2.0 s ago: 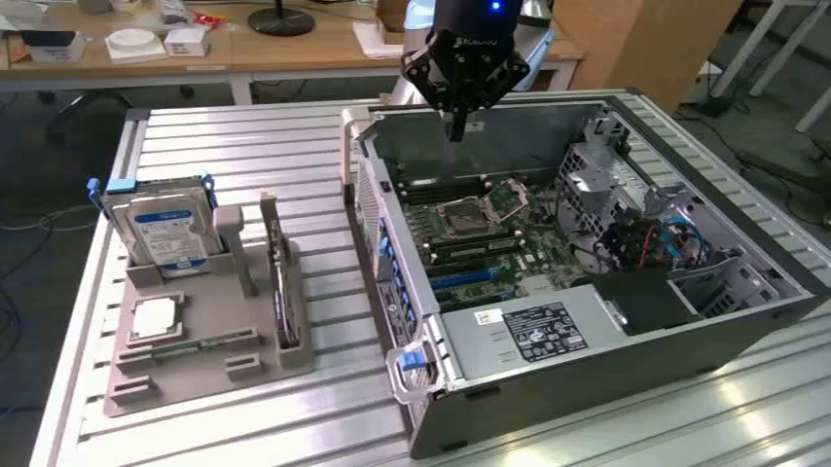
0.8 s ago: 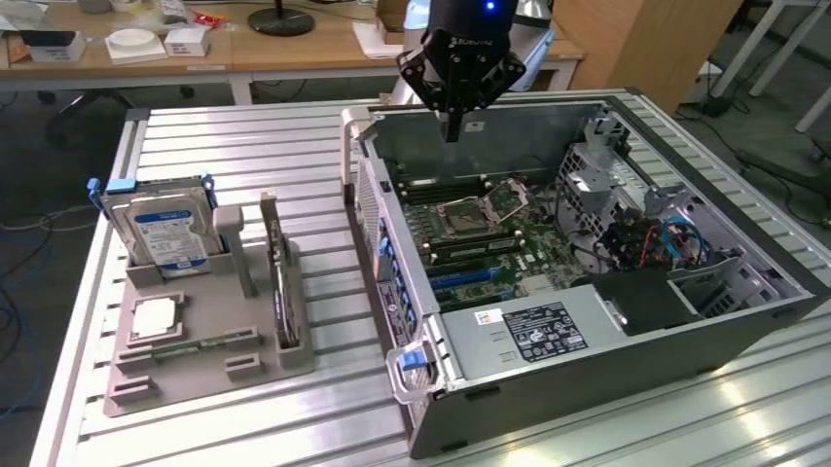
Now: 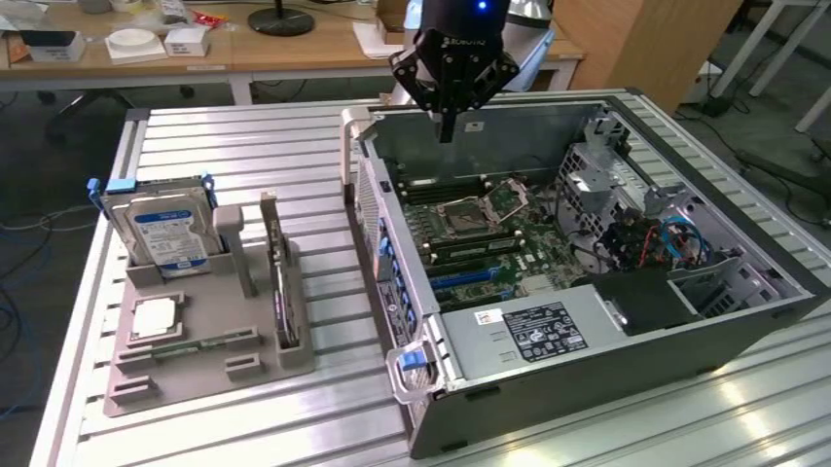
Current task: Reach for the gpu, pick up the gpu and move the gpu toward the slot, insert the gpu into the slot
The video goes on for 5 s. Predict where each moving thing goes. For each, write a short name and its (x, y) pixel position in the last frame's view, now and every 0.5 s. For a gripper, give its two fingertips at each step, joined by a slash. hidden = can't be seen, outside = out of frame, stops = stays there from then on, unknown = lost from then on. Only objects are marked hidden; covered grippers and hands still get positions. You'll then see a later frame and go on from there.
gripper: (442, 141)/(441, 141) (437, 142)/(437, 142) (434, 142)/(434, 142) (431, 142)/(430, 142) (427, 143)/(427, 143) (423, 143)/(423, 143) (419, 144)/(419, 144) (416, 144)/(415, 144) (412, 144)/(412, 144) (408, 145)/(407, 145) (404, 145)/(404, 145)

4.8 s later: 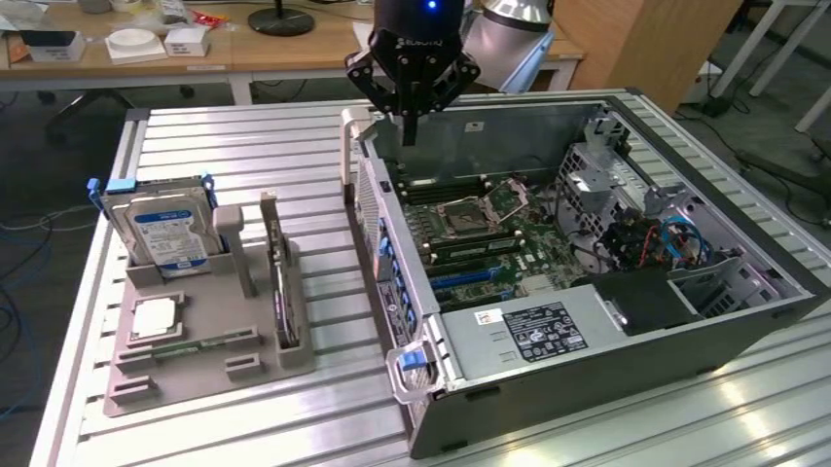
gripper: (405, 145)/(405, 145) (402, 145)/(402, 145) (398, 146)/(398, 146) (394, 146)/(394, 146) (389, 147)/(389, 147) (384, 147)/(384, 147) (378, 148)/(378, 148) (373, 149)/(373, 149) (367, 149)/(367, 149) (362, 150)/(362, 150) (357, 150)/(357, 150)

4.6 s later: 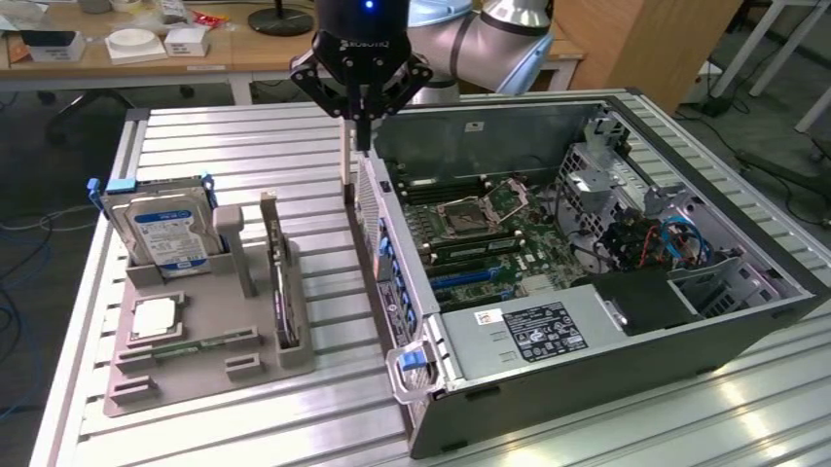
gripper: (361, 150)/(361, 150) (356, 151)/(356, 151) (351, 151)/(351, 151) (346, 152)/(346, 152) (341, 152)/(341, 153) (336, 153)/(335, 153) (330, 154)/(330, 154) (325, 154)/(325, 154) (319, 155)/(319, 155) (314, 156)/(314, 156) (309, 156)/(308, 156)

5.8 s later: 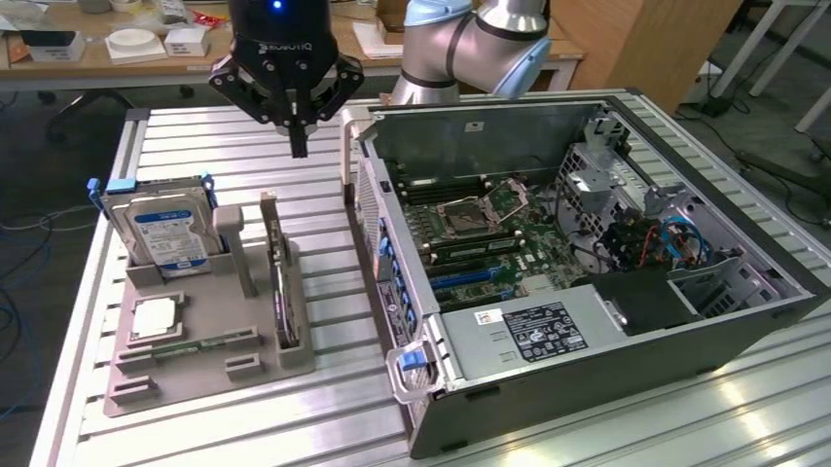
gripper: (300, 157)/(300, 157) (295, 158)/(295, 158) (289, 159)/(289, 159) (283, 159)/(283, 159) (277, 160)/(277, 160) (271, 161)/(271, 161) (265, 162)/(265, 162) (260, 162)/(260, 162) stops

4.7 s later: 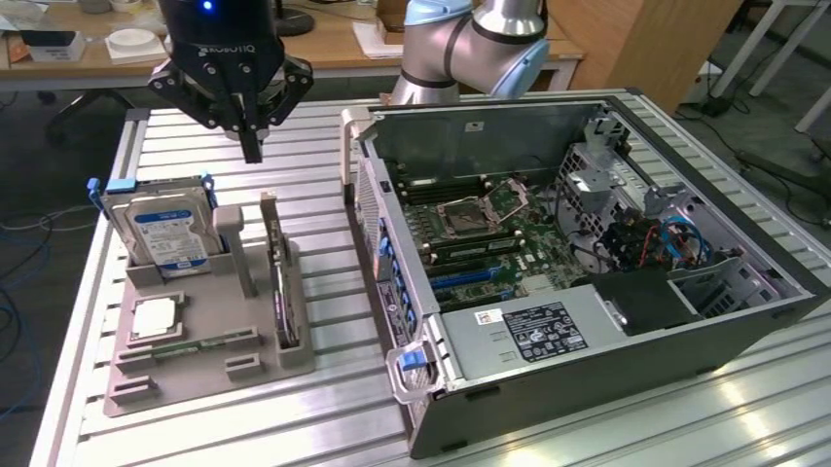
gripper: (255, 163)/(255, 163) (255, 163)/(255, 163) (266, 162)/(244, 164) (271, 162)/(238, 164) (271, 162)/(237, 166) (270, 164)/(237, 168) (270, 166)/(236, 171) (270, 169)/(237, 174) (271, 174)/(238, 180) (272, 180)/(239, 186) (272, 184)/(240, 190)

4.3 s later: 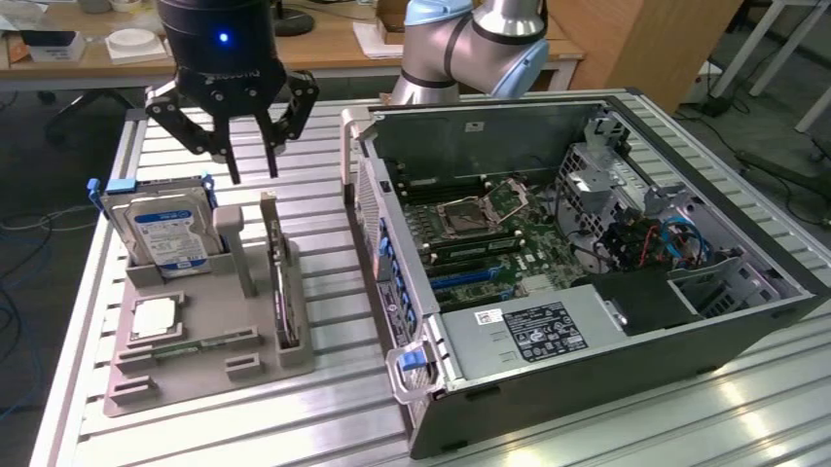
gripper: (271, 177)/(239, 183) (272, 182)/(239, 188) (272, 186)/(240, 192) (271, 189)/(239, 195) (271, 194)/(239, 200) (271, 198)/(240, 204) (272, 201)/(241, 207) (272, 204)/(241, 210) (273, 208)/(242, 215) stops

